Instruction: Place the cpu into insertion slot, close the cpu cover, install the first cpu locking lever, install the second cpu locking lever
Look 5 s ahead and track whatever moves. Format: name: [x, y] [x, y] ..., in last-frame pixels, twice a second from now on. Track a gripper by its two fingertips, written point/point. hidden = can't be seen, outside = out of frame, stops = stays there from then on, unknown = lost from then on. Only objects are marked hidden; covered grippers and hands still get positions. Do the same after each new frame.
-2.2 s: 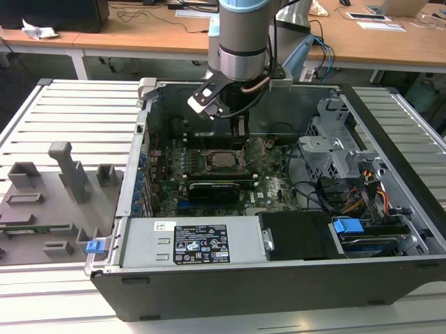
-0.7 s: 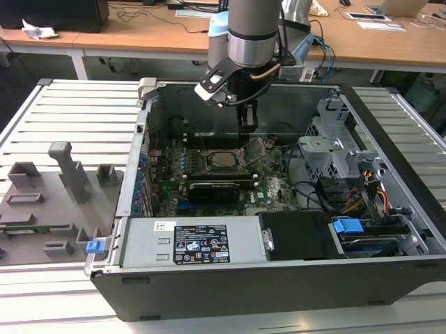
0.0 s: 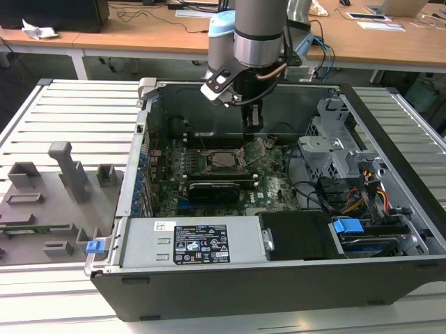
gripper: [248, 142]/[248, 142] [254, 142]/[254, 142] [256, 142]/[256, 142] [260, 142]/[260, 142] [262, 143]/[262, 143] [263, 143]/[263, 143] [265, 144]/[265, 143] [267, 144]/[267, 144] [271, 145]/[271, 144] [273, 147]/[272, 147] [266, 148]/[266, 148]

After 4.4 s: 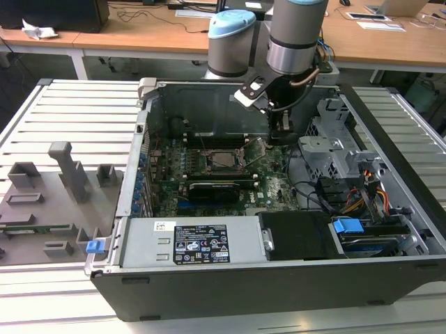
metal CPU socket cover: [253, 152] [251, 151] [249, 151] [247, 150] [245, 150] [243, 149] [241, 149] [235, 152] [224, 160] stops
gripper: [273, 146]/[273, 146] [268, 148]/[268, 148] [265, 148]/[265, 148] [262, 148]/[262, 148] [260, 148]/[260, 148] [257, 148]/[257, 148] [253, 149]/[253, 149] [247, 149]/[247, 149] [242, 150]/[242, 150] [236, 152]/[236, 152] [230, 156]/[230, 155]

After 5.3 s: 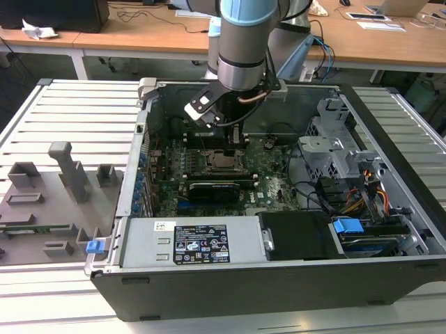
gripper: [228, 157]/[228, 157] [220, 159]/[220, 159] [218, 160]/[218, 160] [218, 161]/[218, 161] [218, 162]/[218, 162] [219, 162]/[219, 162] [221, 160]/[221, 160] [227, 160]/[227, 160] [227, 159]/[227, 159] [227, 156]/[227, 155] [229, 146]/[229, 146]

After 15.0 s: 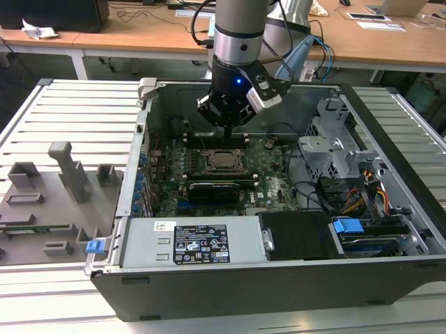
gripper: [226, 141]/[226, 141] [225, 141]/[225, 141] [223, 142]/[223, 142] [220, 142]/[220, 142] [210, 142]/[210, 142] [194, 141]/[194, 141] [192, 139]/[192, 139] [191, 137]/[191, 137] [191, 135]/[191, 135] [194, 135]/[194, 135] [203, 135]/[203, 135]

